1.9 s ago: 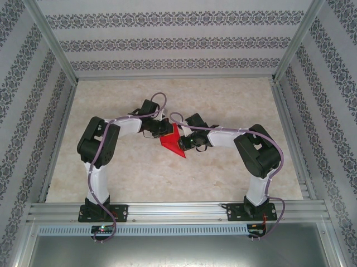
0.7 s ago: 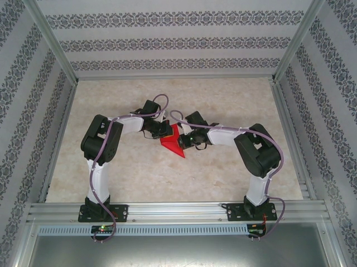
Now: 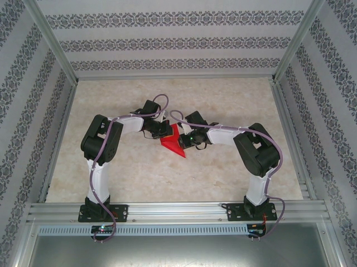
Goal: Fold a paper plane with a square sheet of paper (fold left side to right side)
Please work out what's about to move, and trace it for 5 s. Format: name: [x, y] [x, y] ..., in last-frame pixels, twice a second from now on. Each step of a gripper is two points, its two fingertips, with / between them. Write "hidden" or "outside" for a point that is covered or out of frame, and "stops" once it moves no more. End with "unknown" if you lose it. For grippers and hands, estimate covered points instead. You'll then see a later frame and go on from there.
robot's left gripper: [172, 135]/[173, 135] [172, 135]/[173, 135] [171, 131]/[173, 130] [167, 134]/[167, 134] [173, 141]/[173, 141] [171, 145]/[172, 145] stops
robot's right gripper: [180, 143]/[180, 143] [181, 144]/[181, 144] [181, 144]/[181, 144] [180, 144]/[180, 144] [180, 144]/[180, 144] [180, 144]/[180, 144] [179, 143]/[182, 142] [173, 148]/[174, 148] [175, 155]/[177, 155] [177, 156]/[178, 156] [178, 157]/[179, 157]

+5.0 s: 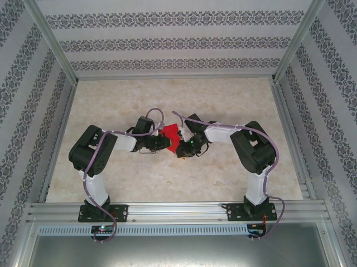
robot's left gripper: [171, 145]/[171, 145] [171, 145]/[171, 145] [171, 145]/[171, 145] [170, 142]/[170, 142] [176, 150]/[176, 150] [176, 150]/[176, 150] [175, 150]/[175, 150] [165, 146]/[166, 146] [158, 139]/[158, 139] [173, 148]/[173, 148] [175, 147]/[175, 147]

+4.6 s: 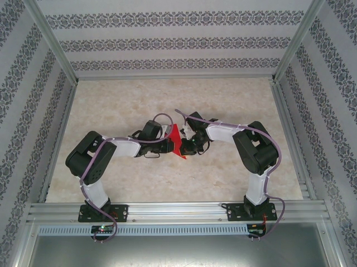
robot's left gripper: [174, 147]/[174, 147] [175, 147]/[175, 147] [175, 147]/[175, 147] [174, 146]/[175, 146] [175, 147]/[175, 147] [175, 147]/[175, 147] [157, 135]/[164, 132] [154, 147]/[161, 143] [159, 147]/[167, 143] [165, 145]/[170, 142] [167, 143]/[172, 140]
robot's right gripper: [182, 155]/[182, 155] [182, 154]/[182, 154] [182, 158]/[182, 158] [182, 156]/[182, 156] [186, 156]/[186, 156] [197, 158]/[197, 158] [184, 141]/[190, 142] [178, 143]/[180, 143] [181, 143]/[181, 143] [180, 142]/[183, 142] [179, 143]/[187, 140]

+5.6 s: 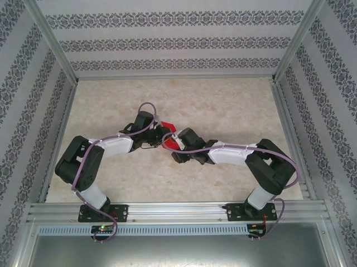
robot's left gripper: [169, 137]/[172, 135] [169, 138]/[172, 136] [168, 139]/[171, 136] [156, 135]/[162, 130] [161, 143]/[167, 139] [166, 139]/[172, 135] stops
robot's right gripper: [175, 154]/[183, 148] [177, 152]/[184, 147] [181, 149]/[181, 149] [181, 148]/[181, 148] [180, 148]/[180, 148] [180, 147]/[180, 147] [180, 147]/[180, 147] [179, 147]/[180, 147] [179, 141]/[184, 140] [178, 140]/[181, 140] [178, 142]/[180, 143]

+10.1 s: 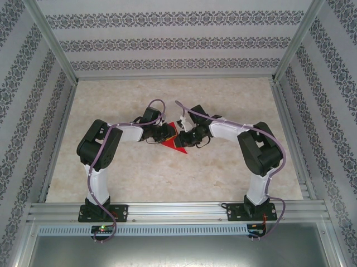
robot's left gripper: [173, 137]/[176, 135] [173, 137]/[176, 135] [173, 137]/[176, 135] [173, 137]/[176, 135] [174, 138]/[177, 136] [174, 138]/[177, 136] [174, 138]/[177, 136] [178, 137]/[180, 136] [179, 143]/[180, 142] [179, 144]/[179, 144] [174, 140]/[175, 140]
robot's right gripper: [175, 146]/[178, 146] [177, 151]/[179, 151] [178, 152]/[181, 152] [180, 152]/[183, 152] [191, 156]/[192, 156] [184, 145]/[184, 145] [184, 149]/[184, 149] stops

